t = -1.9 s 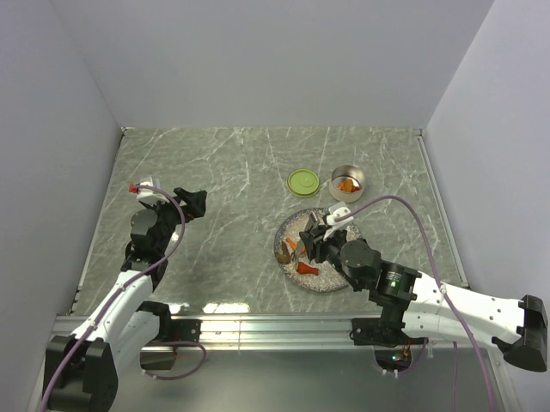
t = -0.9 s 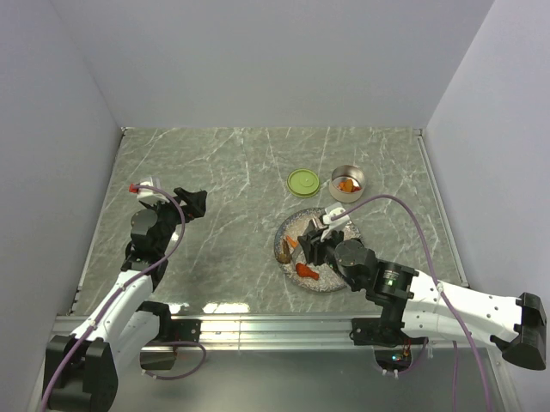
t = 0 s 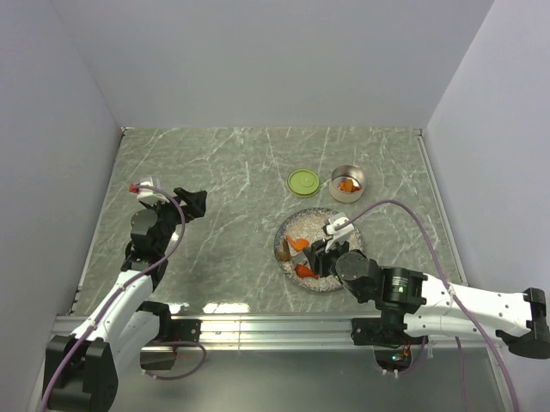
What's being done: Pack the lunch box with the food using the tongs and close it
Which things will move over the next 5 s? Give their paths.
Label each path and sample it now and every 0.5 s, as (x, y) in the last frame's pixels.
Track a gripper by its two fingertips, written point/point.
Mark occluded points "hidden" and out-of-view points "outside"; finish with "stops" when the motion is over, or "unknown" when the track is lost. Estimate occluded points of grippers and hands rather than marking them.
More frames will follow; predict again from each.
metal tongs: (315, 249) (317, 251) (318, 251) (321, 244) (332, 223) (344, 199) (355, 172) (357, 159) (358, 153) (360, 157) (362, 162)
red toy drumstick: (306, 271) (307, 273) (307, 274) (308, 267) (318, 241) (330, 214) (342, 188) (348, 184) (353, 185) stops
robot's right gripper: (304, 248)/(314, 243) (308, 248)/(319, 244) (309, 250)/(318, 246) (313, 244)/(320, 241) (334, 207)/(340, 206) (340, 191)/(346, 190) (361, 150)/(367, 150) (356, 147)/(364, 147) (357, 134)/(369, 134) (365, 142)/(375, 143) (369, 163)/(378, 164)

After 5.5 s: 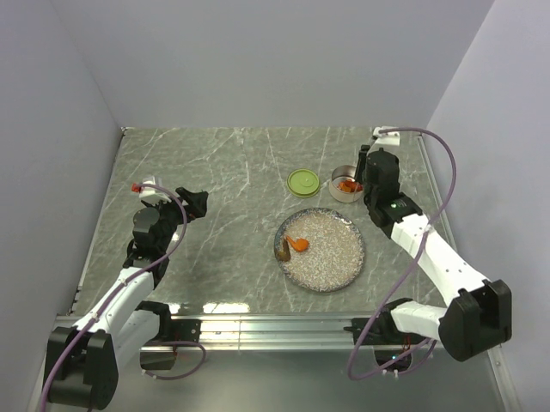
metal tongs: (363, 166) (363, 159) (369, 155) (371, 155) (369, 155) (365, 155) (349, 172) (321, 197) (304, 215) (300, 221) (299, 221)
robot's right gripper: (364, 160)/(373, 161) (365, 145)/(374, 145) (377, 141)/(386, 142) (381, 144)/(390, 146) (373, 147)/(381, 148) (367, 144)/(375, 144) (354, 153)/(363, 153) (312, 193)/(321, 189) (297, 210)/(306, 203) (296, 217)/(306, 208) (295, 217)/(305, 209)

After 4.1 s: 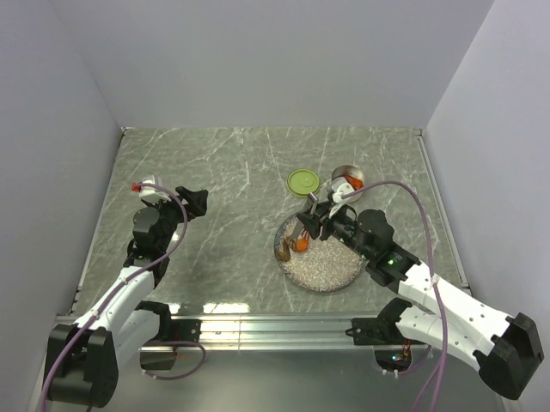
metal tongs: (302, 219) (300, 221) (298, 221) (305, 217) (326, 186) (338, 169) (343, 162) (348, 155) (352, 151) (346, 162) (323, 189)
orange toy drumstick: (297, 244) (297, 244) (297, 244) (304, 240) (323, 209) (334, 196) (339, 192) (344, 188) (346, 186) (345, 186) hidden
robot's right gripper: (297, 214)/(307, 206) (296, 218)/(306, 209) (294, 216)/(304, 208) (300, 214)/(308, 208) (325, 174)/(335, 170) (339, 149)/(349, 147) (343, 144)/(352, 142) (345, 143)/(354, 141) (346, 143)/(358, 140) (356, 136)/(369, 134) (316, 196)/(327, 193)

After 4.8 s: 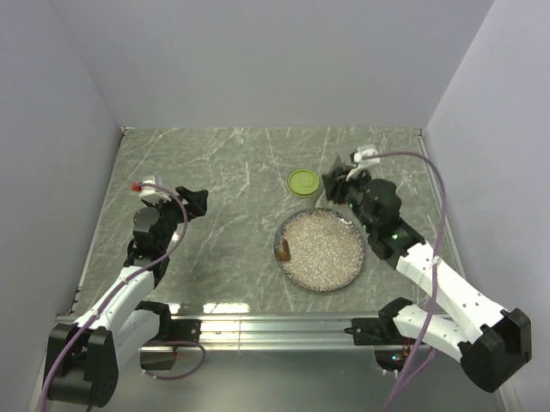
metal tongs: (327, 183) (312, 203) (297, 221) (295, 222) (291, 223) (292, 222) (305, 214) (307, 218) (295, 225) (292, 229) (290, 232)
brown toy shrimp: (284, 251) (284, 251) (284, 251) (284, 251) (284, 251) (284, 254) (290, 258) stops
robot's right gripper: (324, 173)/(336, 171) (303, 208)/(313, 205) (294, 210)/(304, 207) (289, 211)/(298, 208) (286, 212)/(295, 209) (284, 211)/(291, 209) (302, 205)/(307, 204) (306, 203)/(311, 201) (289, 217)/(298, 212) (282, 227)/(289, 219) (283, 227)/(289, 219)

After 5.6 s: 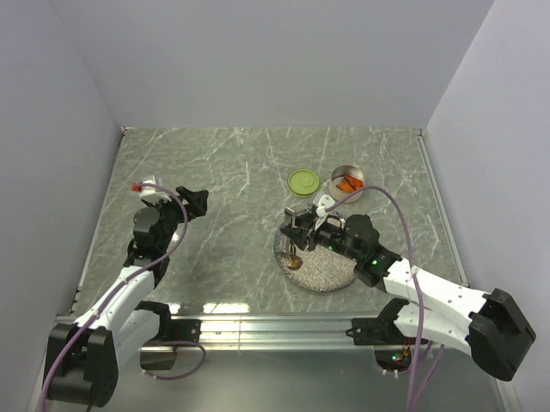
metal tongs: (290, 233) (294, 224) (331, 157) (354, 141) (358, 141) (359, 142) (362, 139) (382, 154) (388, 185) (388, 219) (385, 228)
brown toy shrimp: (292, 260) (297, 256) (323, 194) (341, 178) stops
robot's right gripper: (281, 228)/(286, 220) (287, 219)/(291, 214) (327, 147)/(332, 145) (354, 126)/(360, 126) (356, 126)/(362, 127) (361, 127)/(369, 129) (362, 124)/(372, 125) (379, 124)/(389, 126) (399, 179)/(410, 182) (391, 201)/(401, 204) (383, 214)/(394, 217)

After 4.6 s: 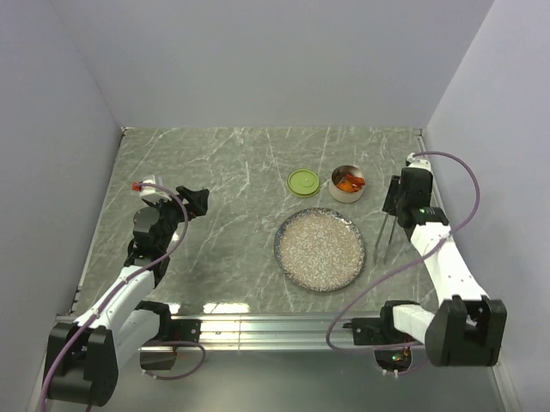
metal tongs: (388, 224) (385, 229) (383, 234) stops
round green lid: (303, 183) (303, 183) (303, 183) (303, 183) (303, 183) (303, 183) (303, 183) (301, 184) (289, 176) (279, 161) (282, 166)
robot's left gripper: (183, 194)/(206, 190) (182, 194)/(206, 189) (184, 194)/(208, 190) (199, 192)/(223, 190) (254, 171)/(275, 173) (279, 175)/(292, 177) (280, 178)/(292, 180) (287, 178)/(287, 178) (269, 177)/(269, 177) (261, 150)/(261, 150) (263, 159)/(263, 159)
robot's right gripper: (390, 202)/(400, 205) (383, 213)/(394, 217) (378, 212)/(395, 217) (396, 195)/(413, 203) (397, 191)/(416, 197) (397, 196)/(416, 200) (397, 199)/(417, 202) (395, 199)/(415, 202) (374, 198)/(390, 196) (324, 195)/(337, 189) (307, 181)/(319, 174)

